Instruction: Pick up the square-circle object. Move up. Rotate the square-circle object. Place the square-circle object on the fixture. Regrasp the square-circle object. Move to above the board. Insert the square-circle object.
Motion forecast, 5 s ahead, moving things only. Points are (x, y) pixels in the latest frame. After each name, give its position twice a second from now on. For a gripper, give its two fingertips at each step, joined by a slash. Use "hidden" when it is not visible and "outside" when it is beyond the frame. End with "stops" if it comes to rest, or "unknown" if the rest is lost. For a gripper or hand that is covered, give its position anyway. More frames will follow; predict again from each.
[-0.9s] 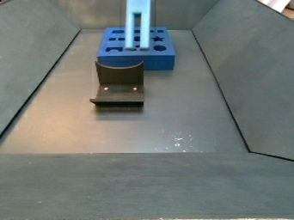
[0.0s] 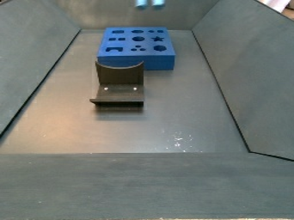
light blue square-circle peg: (150, 3) hidden hidden hidden hidden hidden hidden hidden (164, 8) (162, 10) (159, 11)

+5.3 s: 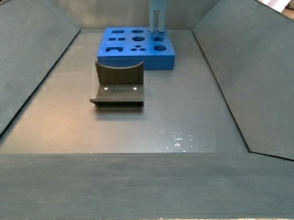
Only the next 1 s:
gripper: outside outside (156, 2)/(156, 6)

